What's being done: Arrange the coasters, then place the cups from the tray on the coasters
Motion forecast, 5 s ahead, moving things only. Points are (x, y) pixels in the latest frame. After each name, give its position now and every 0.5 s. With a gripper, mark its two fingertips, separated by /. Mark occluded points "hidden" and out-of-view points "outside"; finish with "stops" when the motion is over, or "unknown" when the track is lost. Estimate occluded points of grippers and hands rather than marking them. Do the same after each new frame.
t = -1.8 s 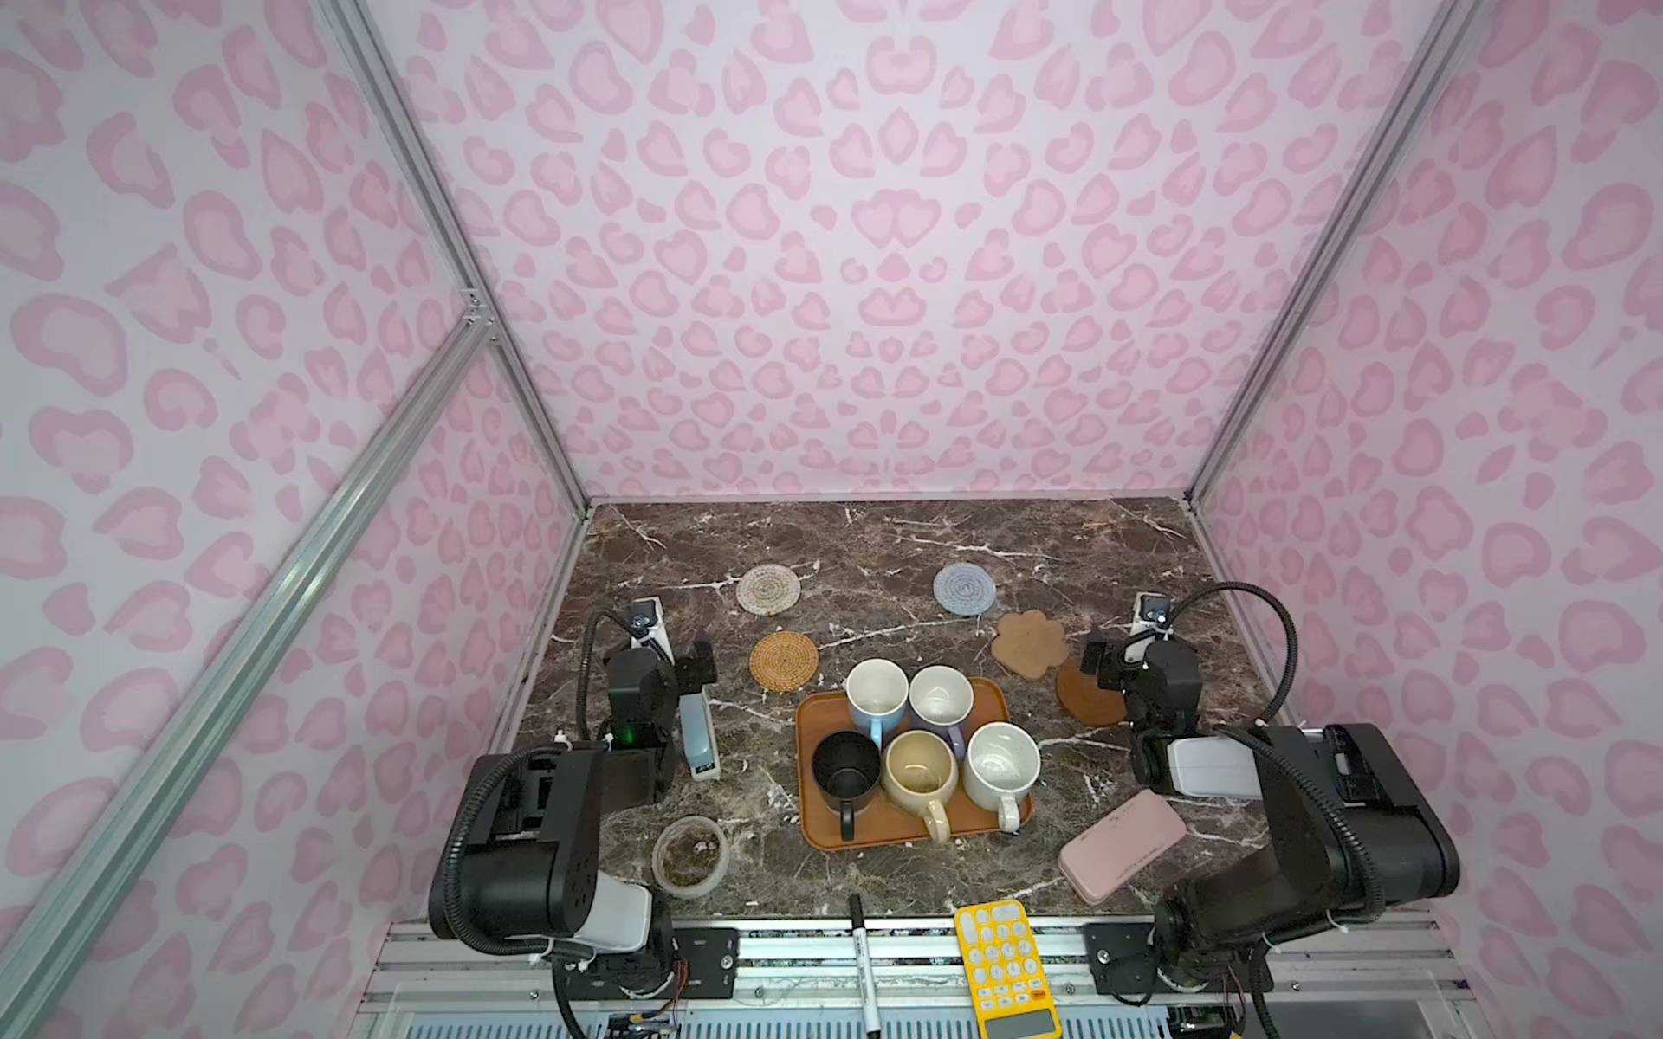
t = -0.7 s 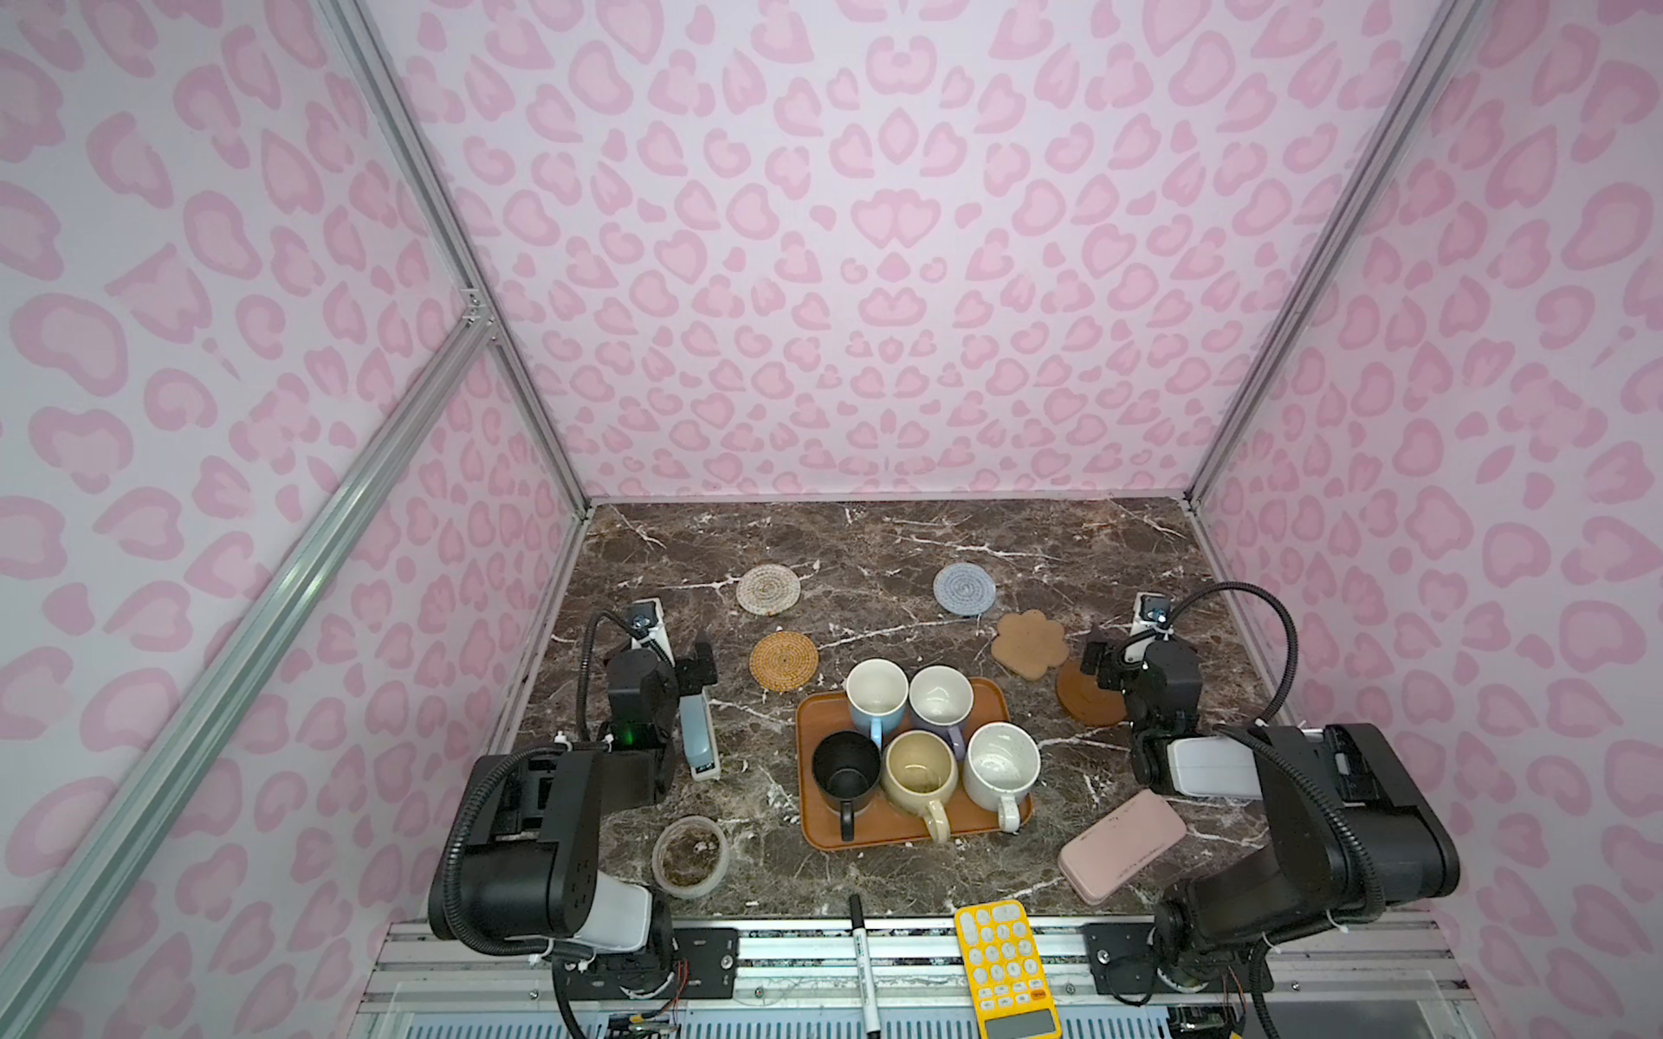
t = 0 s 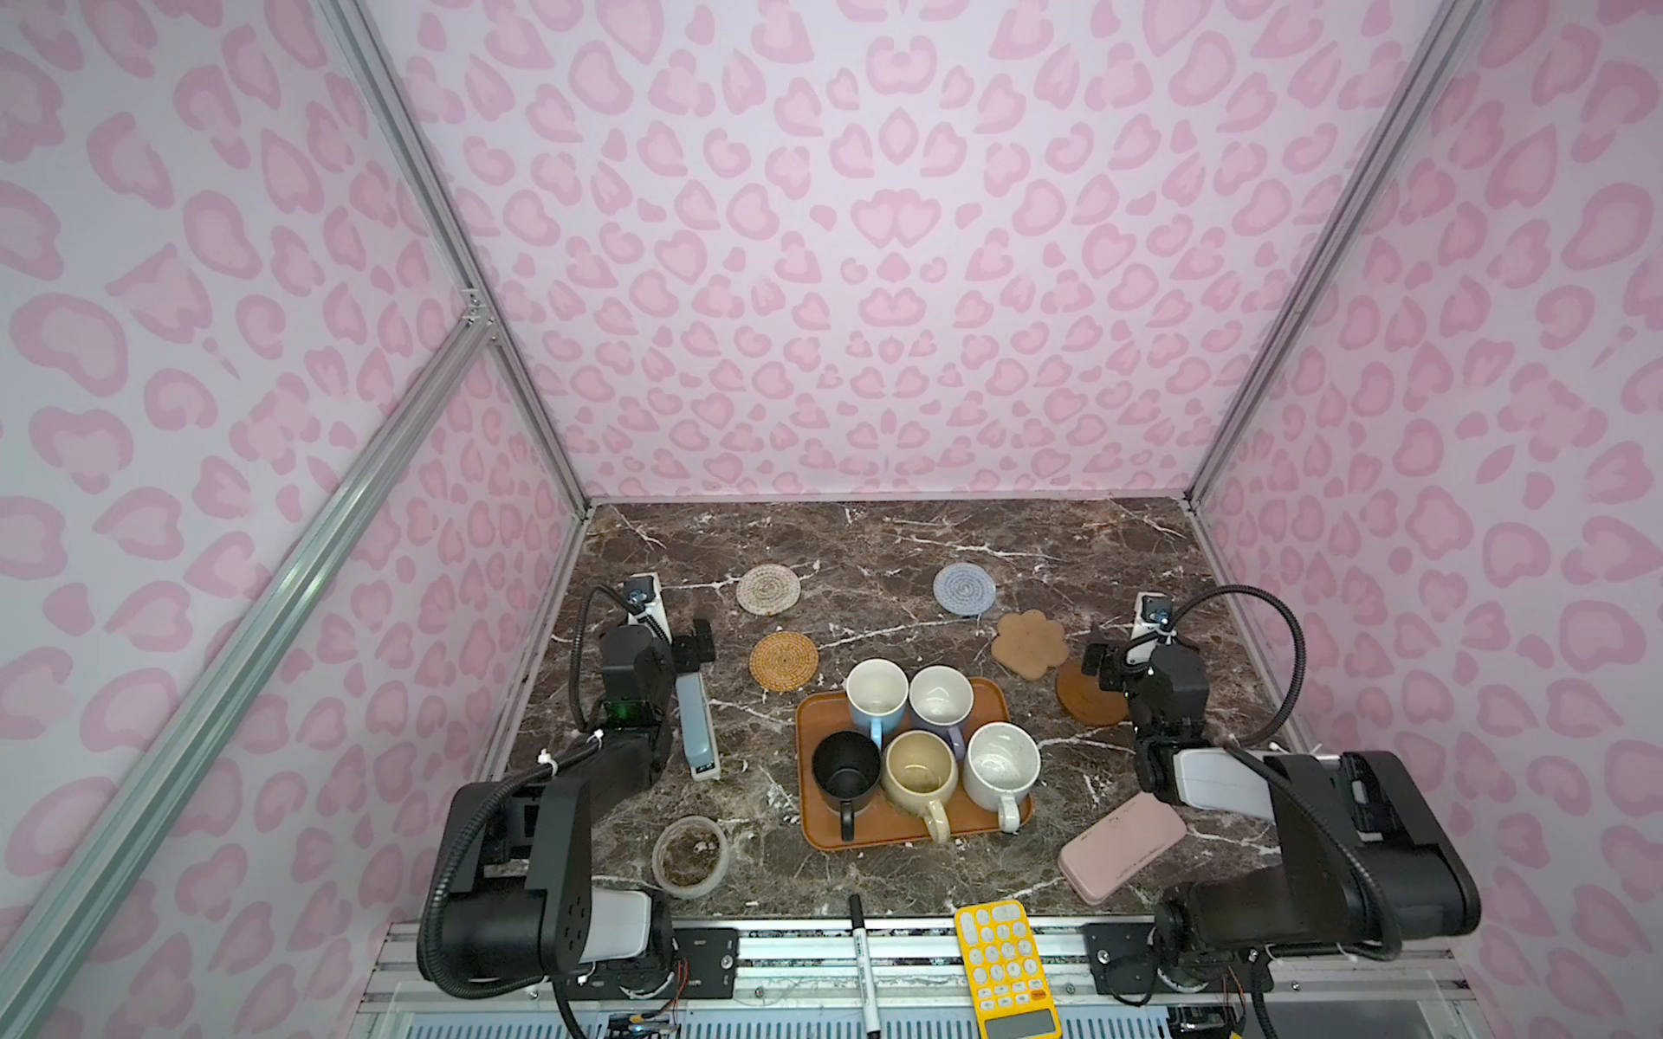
robot's left gripper: (640, 615)/(704, 610) (612, 586)/(685, 579) (612, 607)/(669, 574) (654, 580)/(712, 556) (691, 573)/(748, 550) (717, 594)/(772, 577) (724, 603)/(772, 592) (728, 605)/(766, 599) (720, 629)/(753, 623) (721, 619)/(756, 610) (732, 670)/(774, 659)
robot's right gripper: (1094, 626)/(1162, 631) (1081, 559)/(1152, 559) (1075, 584)/(1133, 592) (1013, 591)/(1071, 588) (929, 606)/(989, 588) (902, 621)/(960, 601) (864, 632)/(920, 609) stops

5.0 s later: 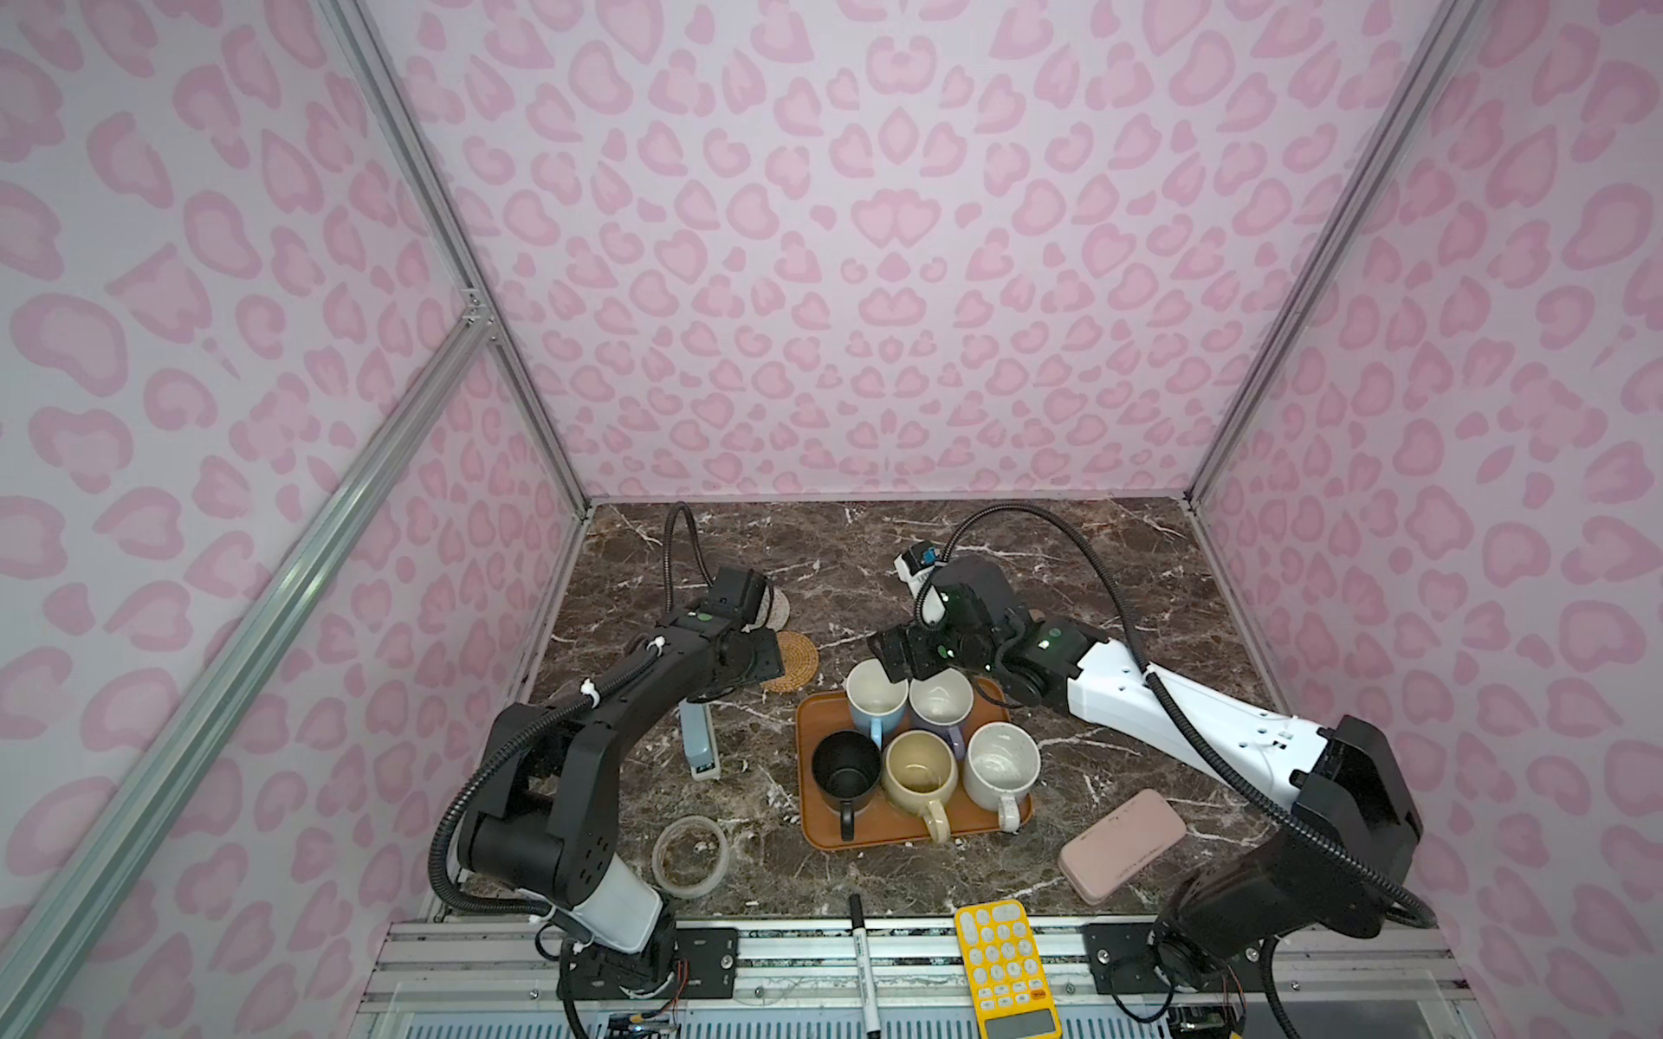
tan round wicker coaster: (782, 660) (786, 660) (803, 648) (821, 628) (830, 614) stops
robot's left gripper: (731, 674)/(773, 662) (739, 687)/(780, 677) (760, 676)/(796, 669) (789, 647)/(820, 642) (801, 634)/(831, 628) (801, 621)/(833, 612) (773, 582)/(812, 563) (707, 587)/(766, 557) (761, 574)/(822, 560) (802, 581)/(859, 567) (826, 575)/(885, 566)
robot's right gripper: (871, 642)/(929, 616) (876, 648)/(934, 622) (877, 649)/(935, 623) (879, 649)/(938, 622) (889, 648)/(948, 622) (906, 634)/(967, 611) (953, 618)/(1013, 603) (989, 584)/(1048, 577) (972, 574)/(1025, 567) (959, 577)/(1006, 571) (955, 587)/(993, 581)

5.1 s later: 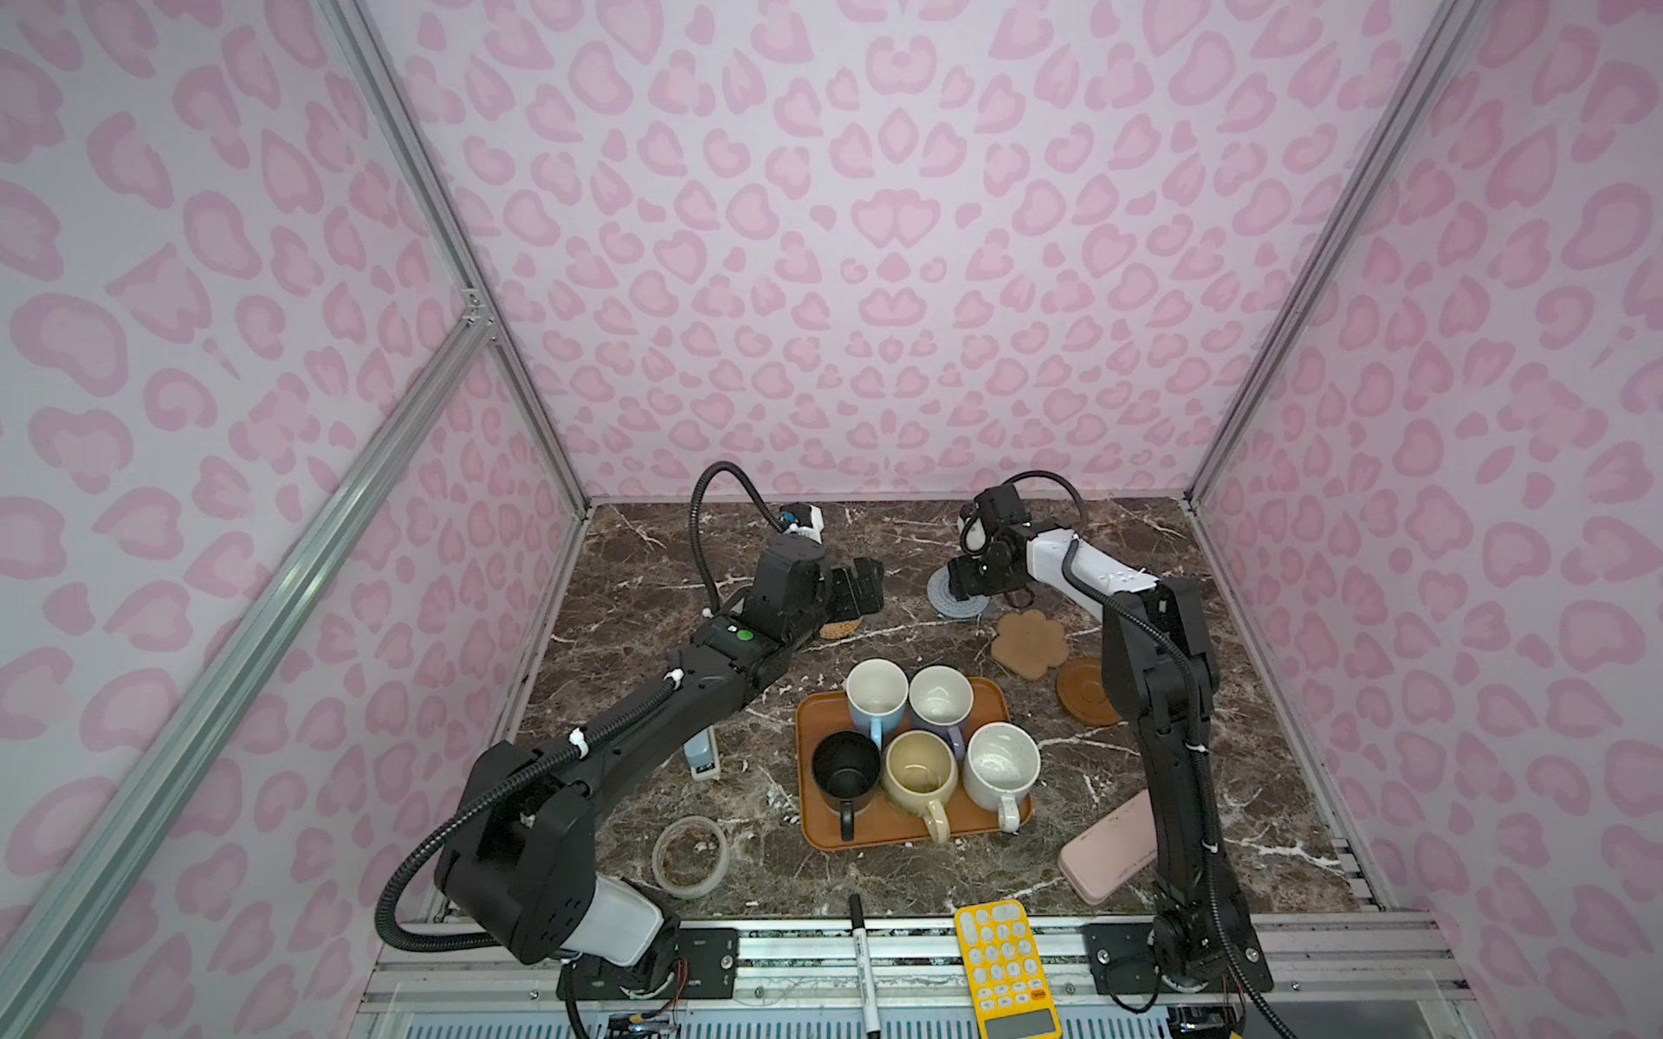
blue-grey round coaster: (959, 592) (941, 604) (926, 609) stops
robot's left gripper: (823, 576)/(882, 567) (812, 579)/(873, 567) (816, 575)/(879, 567) (812, 567)/(876, 560) (851, 582)/(913, 582) (876, 595)/(936, 595) (891, 591)/(953, 591) (894, 582)/(958, 582) (895, 578)/(960, 579) (881, 577)/(947, 578) (878, 573)/(945, 574)
robot's right gripper: (950, 590)/(986, 583) (926, 612)/(958, 602) (915, 611)/(947, 600) (915, 578)/(956, 565) (963, 617)/(1025, 613) (999, 641)/(1063, 647) (1010, 648)/(1069, 656) (1004, 650)/(1059, 659) (996, 654)/(1049, 666) (986, 637)/(1044, 644) (984, 634)/(1040, 637)

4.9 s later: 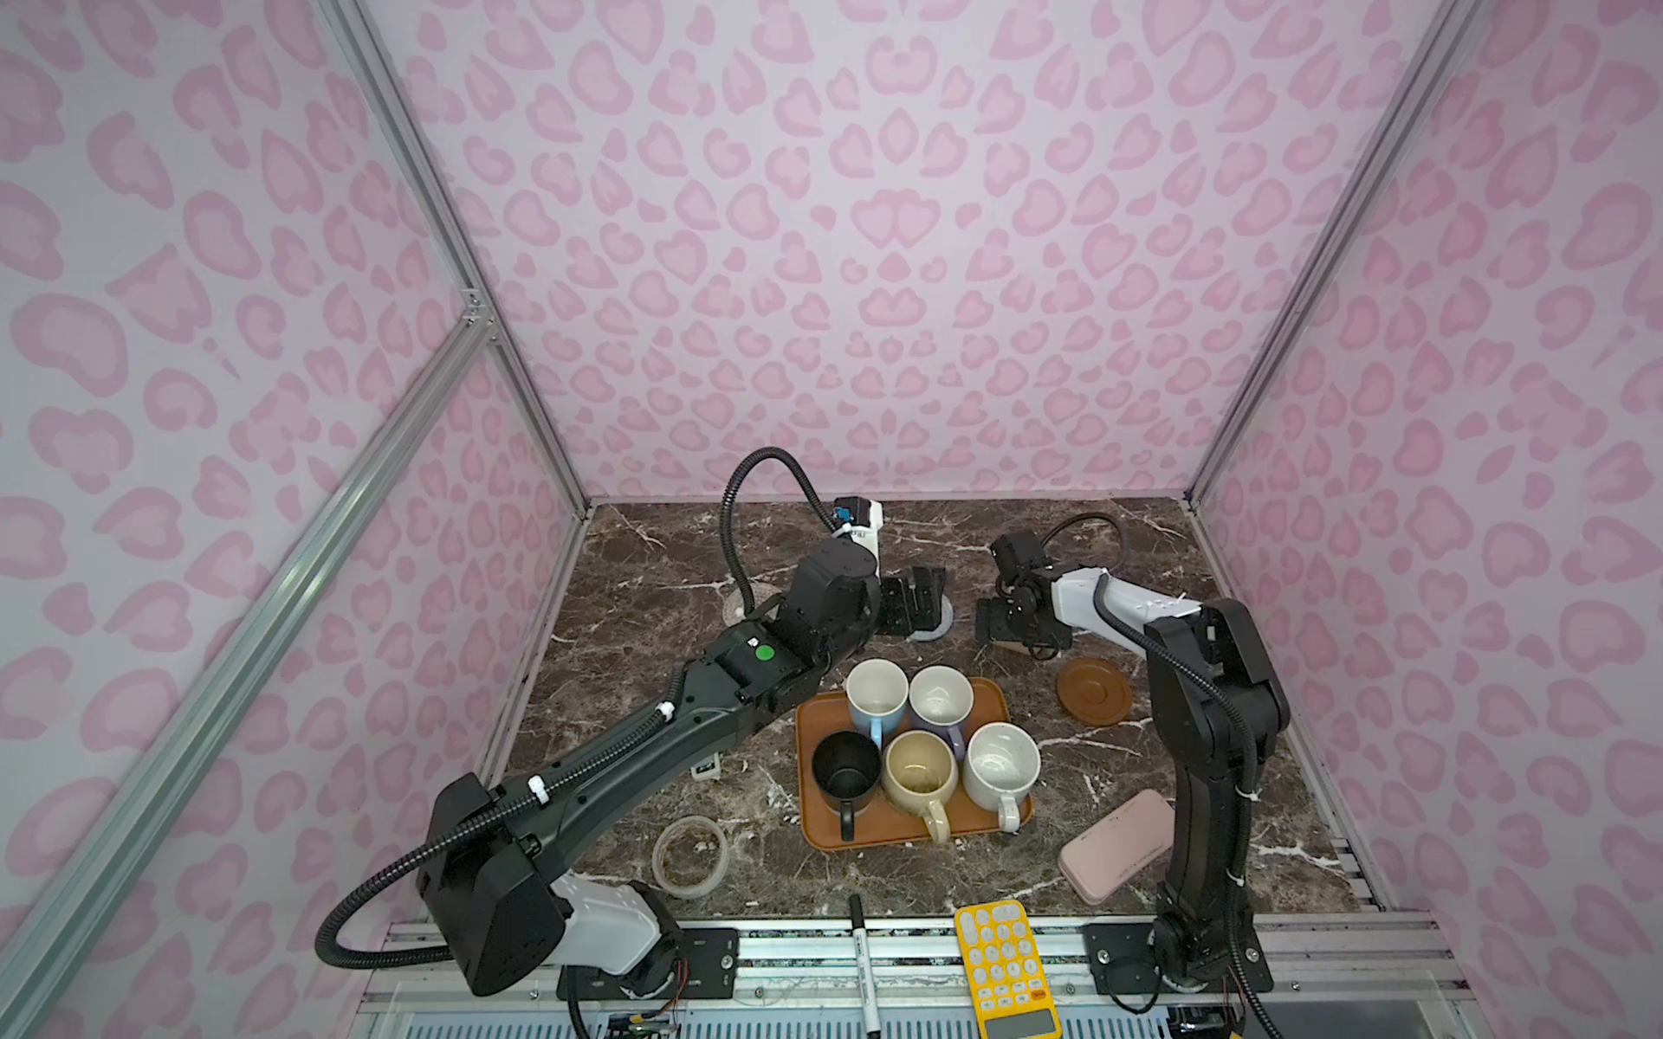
brown round wooden coaster: (1094, 688) (1094, 688) (1094, 688) (1094, 688) (1094, 688) (1094, 688) (1092, 687) (1088, 677) (1075, 643) (1071, 630) (1071, 622)
robot's left gripper: (878, 573)/(945, 574) (866, 574)/(935, 574) (868, 574)/(937, 574) (869, 571)/(938, 572) (906, 580)/(972, 579) (970, 611)/(1036, 617) (969, 616)/(1035, 623) (950, 610)/(1019, 613) (939, 602)/(1007, 603) stops
robot's right gripper: (986, 635)/(1044, 639) (979, 632)/(1030, 629) (962, 635)/(1014, 627) (963, 620)/(1021, 613) (1035, 641)/(1097, 646) (1058, 689)/(1111, 703) (1052, 692)/(1093, 700) (1046, 667)/(1077, 671) (1035, 633)/(1065, 637) (1034, 622)/(1063, 626) (1034, 615)/(1061, 618)

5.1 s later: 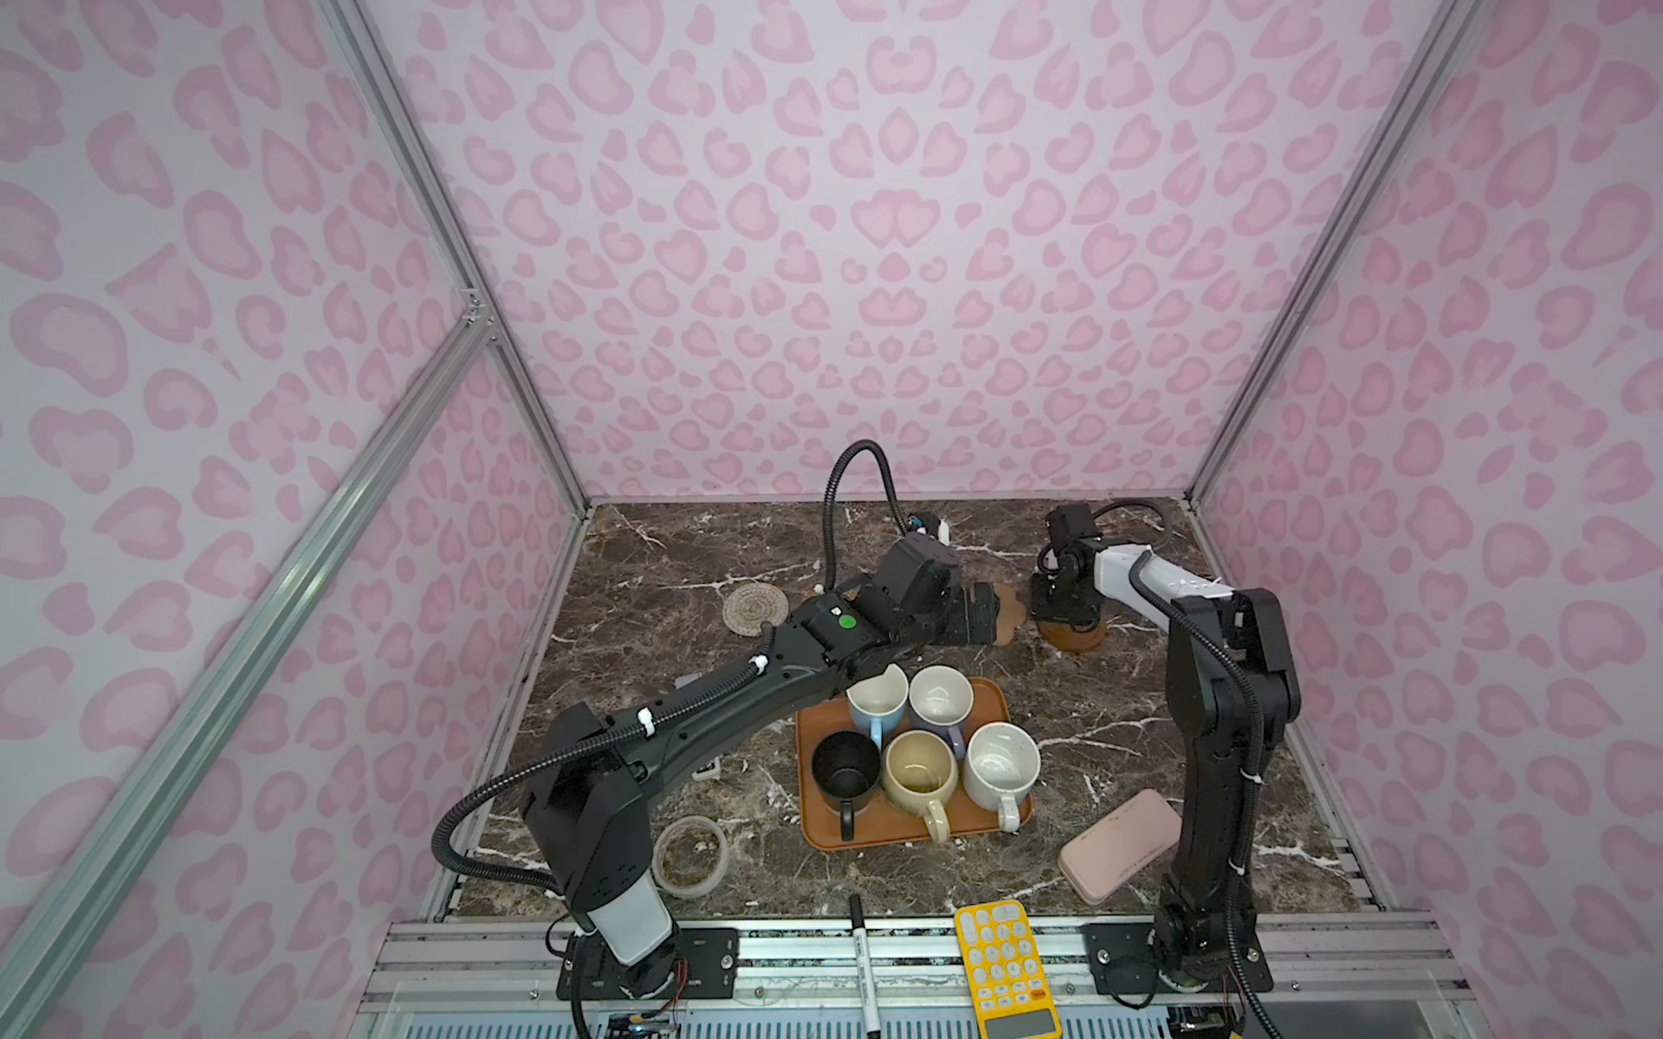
light blue mug with white interior: (876, 699) (876, 699) (876, 699) (876, 699) (876, 699) hidden hidden hidden (886, 691) (861, 670) (807, 630)
robot's left gripper: (931, 603)/(998, 603) (916, 598)/(984, 597) (831, 597)/(900, 597) (816, 655)/(886, 650) (842, 710)/(889, 712) (866, 723)/(897, 726) (872, 723)/(897, 726) (874, 725)/(892, 727) (874, 723)/(883, 724) (859, 696)/(869, 696) (783, 643)/(794, 641)
robot's right gripper: (1034, 615)/(1061, 618) (1032, 598)/(1075, 603) (1029, 601)/(1091, 599) (999, 625)/(1053, 610) (947, 674)/(993, 644) (952, 678)/(999, 647) (955, 675)/(1003, 644) (956, 672)/(1006, 643) (961, 667)/(1013, 639) (957, 663)/(1009, 636) (878, 647)/(930, 618)

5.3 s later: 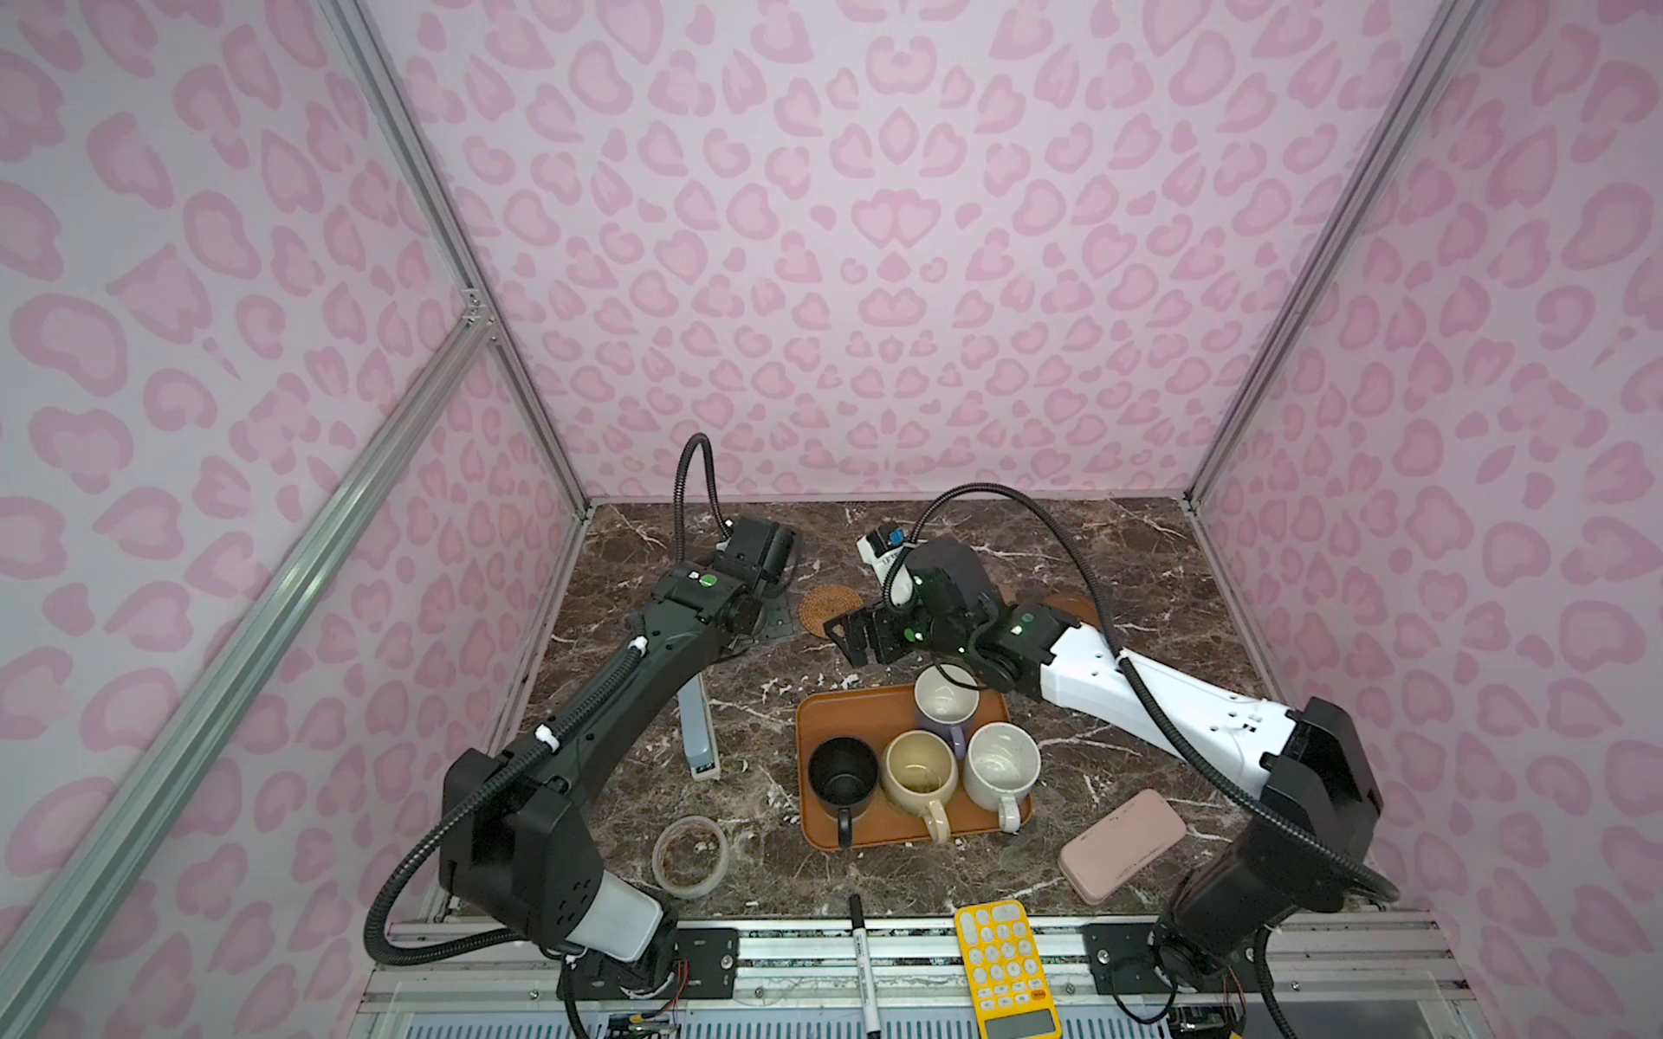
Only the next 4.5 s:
robot's left gripper: (749, 619)/(759, 617) (746, 605)/(754, 604) (748, 610)/(756, 609) (750, 606)/(759, 605) (748, 614)/(757, 613) (725, 619)/(775, 613) (727, 617)/(792, 601) (795, 674)/(859, 663) (811, 691)/(877, 680) (822, 690)/(888, 679)
robot's right gripper: (828, 626)/(883, 600) (807, 607)/(863, 587) (821, 622)/(876, 604) (826, 624)/(881, 605) (828, 623)/(883, 605) (840, 620)/(897, 601) (930, 670)/(989, 647) (943, 712)/(976, 697) stops

